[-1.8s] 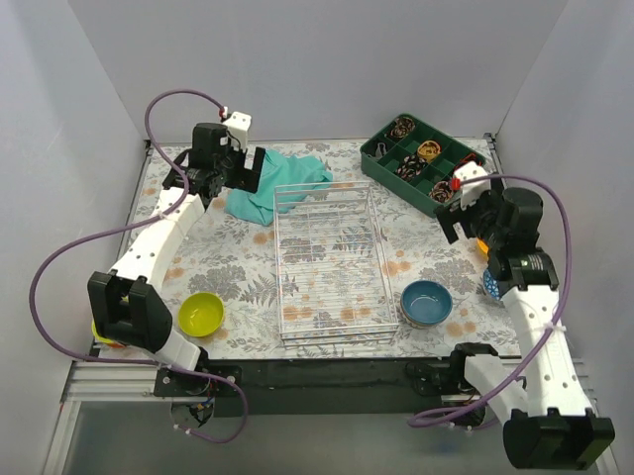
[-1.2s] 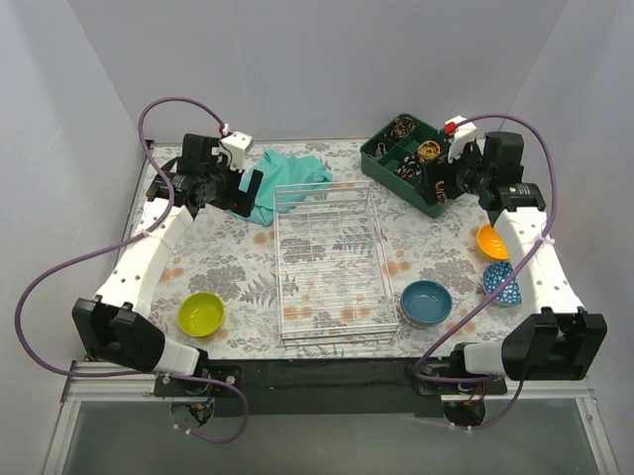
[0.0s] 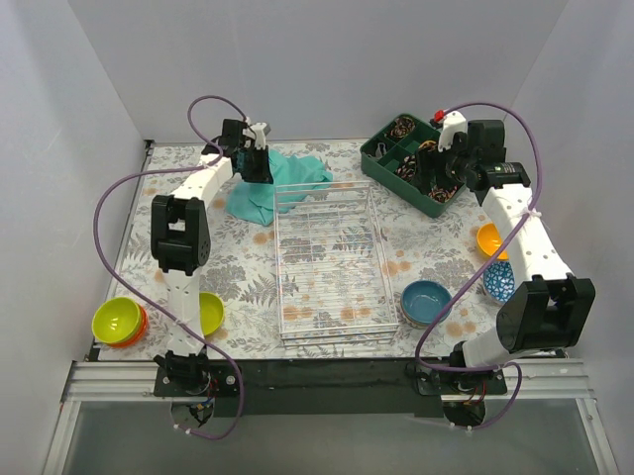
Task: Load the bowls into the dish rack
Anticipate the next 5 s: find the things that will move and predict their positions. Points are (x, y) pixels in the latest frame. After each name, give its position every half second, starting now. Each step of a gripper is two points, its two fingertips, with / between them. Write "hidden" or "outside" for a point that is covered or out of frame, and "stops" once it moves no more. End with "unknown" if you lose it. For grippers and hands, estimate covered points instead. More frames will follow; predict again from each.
teal cloth: (277, 185) (272, 183) (238, 187) (204, 191) (184, 194) stops
robot's left gripper: (271, 182)/(273, 182) (258, 189)/(259, 189) (214, 192)/(216, 192) (173, 201)/(175, 201) (181, 146)/(208, 143) (206, 190)/(228, 186) (279, 171)/(301, 181) (291, 168)/(306, 183) (297, 161)/(314, 178) (314, 167)/(324, 184) (313, 184)/(321, 198)
robot's right gripper: (414, 181)/(439, 171) (416, 181)/(443, 171) (416, 182)/(442, 172) (413, 187)/(438, 177) (407, 195)/(430, 183) (388, 169)/(406, 156) (375, 184)/(393, 168) (386, 199)/(405, 181) (388, 203)/(408, 185) stops

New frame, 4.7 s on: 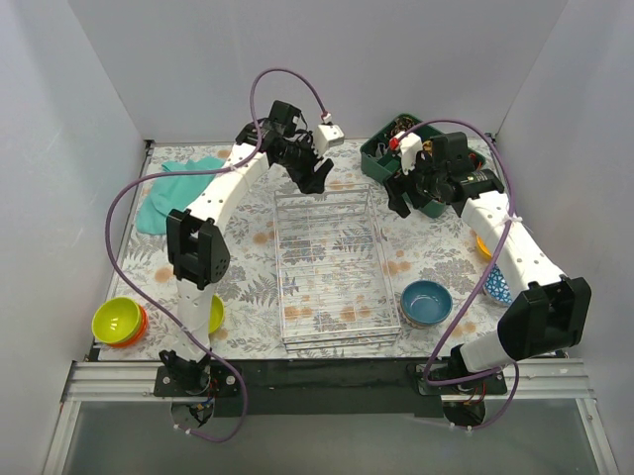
white wire dish rack: (333, 267) (333, 267) (319, 251) (312, 226) (318, 218) stops
robot's left gripper: (314, 175)/(324, 191) (313, 194)/(317, 200) (285, 187)/(287, 190) (253, 185)/(257, 186) (243, 210)/(248, 210) (241, 213)/(246, 213) (239, 216)/(244, 215) (194, 182)/(234, 182) (124, 160)/(170, 153) (91, 134)/(143, 122) (93, 154)/(143, 141)
robot's right gripper: (390, 205)/(410, 187) (390, 205)/(411, 187) (390, 206)/(411, 188) (389, 207)/(410, 190) (388, 208)/(409, 191) (388, 207)/(409, 191) (384, 211)/(404, 193) (378, 215)/(397, 192) (306, 289)/(299, 266) (250, 323)/(236, 307) (223, 330)/(210, 317)

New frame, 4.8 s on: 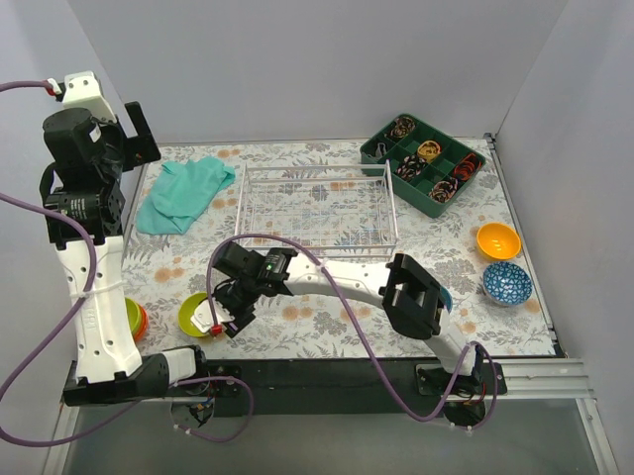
lime green bowl: (201, 314) (201, 314) (205, 308) (215, 264) (241, 215) (291, 175) (298, 176) (298, 184) (307, 186) stops
robot's left gripper: (95, 146)/(145, 134) (85, 161)/(135, 146) (84, 170)/(133, 153) (78, 145)/(129, 129) (116, 121)/(151, 105) (218, 160)/(250, 160) (235, 185)/(262, 184) (235, 195)/(262, 194) (237, 199)/(264, 198) (237, 195)/(264, 194) (237, 190)/(261, 189)
robot's right gripper: (227, 330)/(213, 316) (226, 333)/(215, 321) (218, 326)/(218, 325) (219, 312)/(219, 312) (257, 192)/(257, 192) (302, 154)/(302, 154) (297, 167)/(297, 167) (299, 172)/(299, 172) (316, 176)/(318, 178) (342, 169)/(347, 171) (304, 175)/(304, 175)

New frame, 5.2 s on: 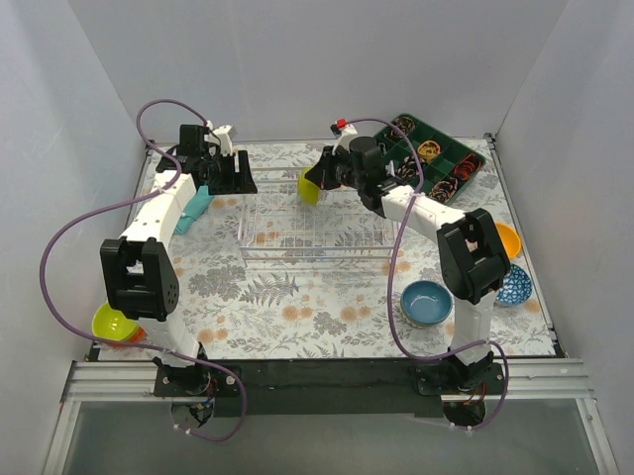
lime green bowl: (309, 186) (315, 187) (334, 197) (337, 198) stops
lime green bowl: (117, 320) (117, 320) (117, 320) (117, 320) (117, 320) (117, 320) (117, 320) (117, 320) (120, 316) (129, 314) (145, 308)
red-orange bowl: (124, 326) (124, 326) (124, 326) hidden hidden hidden hidden hidden hidden (135, 318) (148, 312)
robot's left gripper: (237, 192)/(257, 190) (237, 196)/(259, 194) (237, 195)/(259, 193) (176, 185)/(209, 187) (140, 283)/(176, 288) (128, 305)/(165, 307) (131, 316)/(161, 317) (135, 314)/(155, 316) (142, 317)/(147, 318) (151, 316)/(154, 316) (167, 311)/(170, 311)
robot's right gripper: (307, 174)/(307, 174) (321, 181)/(321, 181) (337, 191)/(337, 191) (319, 181)/(326, 176) (324, 192)/(332, 186) (320, 197)/(328, 190) (321, 198)/(329, 192) (324, 199)/(332, 192) (326, 202)/(333, 195) (327, 202)/(335, 195) (331, 205)/(339, 198)

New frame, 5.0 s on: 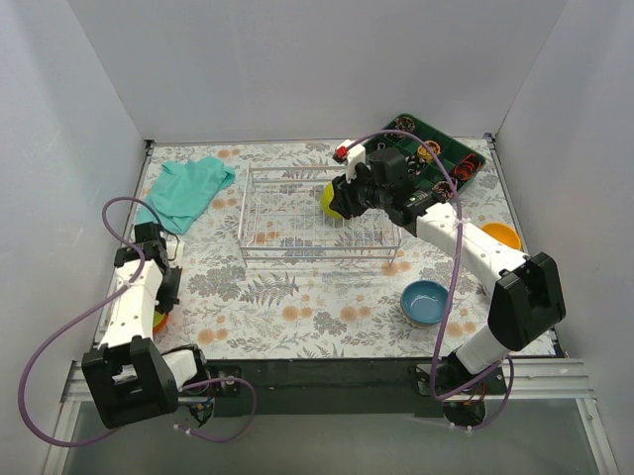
lime green bowl: (145, 308) (168, 289) (172, 281) (173, 279) (173, 279) (173, 279) (173, 279) (174, 278) (175, 272) (176, 266) (230, 185)
red-orange bowl: (148, 312) (171, 294) (177, 286) (178, 284) (178, 284) (178, 284) (178, 284) (179, 283) (180, 280) stops
robot's left gripper: (166, 311)/(169, 312) (188, 289)/(191, 290) (188, 272)/(207, 274) (113, 210)/(151, 203) (98, 181)/(133, 169) (88, 176)/(127, 164) (97, 185)/(134, 173) (100, 189)/(136, 177) (101, 192)/(138, 180) (97, 180)/(134, 168) (86, 148)/(125, 137)
robot's right gripper: (330, 205)/(338, 198) (335, 205)/(343, 197) (336, 206)/(344, 197) (284, 242)/(284, 225) (211, 286)/(201, 267) (197, 302)/(185, 282) (190, 299)/(178, 279) (187, 296)/(182, 288) (186, 292)/(186, 292) (185, 285)/(185, 285) (200, 197)/(200, 197)

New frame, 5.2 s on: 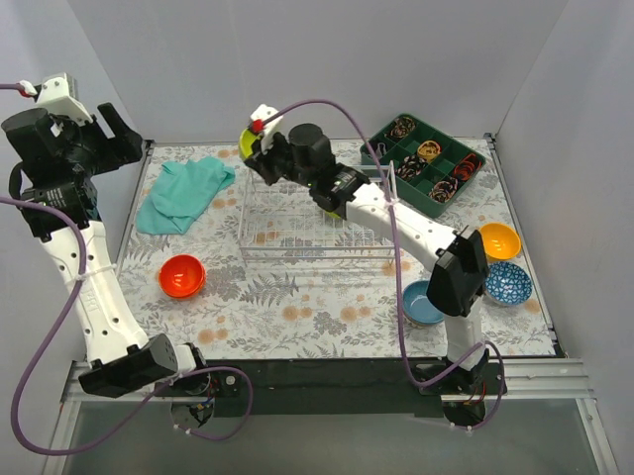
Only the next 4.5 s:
lime green bowl: (340, 199) (340, 199) (340, 199) (340, 199) (340, 199) (344, 200) (345, 200) (346, 200) (349, 199) (356, 196)
lime green bowl: (257, 144) (290, 164) (302, 166) (302, 180) (306, 186) (312, 189) (316, 188) (320, 187) (337, 186) (353, 187)
robot's left gripper: (107, 144)/(140, 135) (203, 140)/(227, 141) (258, 157)/(259, 157) (268, 172)/(270, 172) (275, 189)/(276, 190) (290, 198)/(291, 199) (298, 198)/(299, 198) (306, 193)/(308, 194) (321, 191)/(322, 192) (345, 188)/(346, 189)
robot's right gripper: (245, 161)/(245, 161) (290, 152)/(290, 152) (297, 161)/(297, 161) (304, 165)/(304, 165) (309, 176)/(309, 176) (316, 176)/(316, 176) (317, 176)/(317, 176) (325, 172)/(329, 176) (341, 157)/(352, 163) (356, 162)/(368, 166)

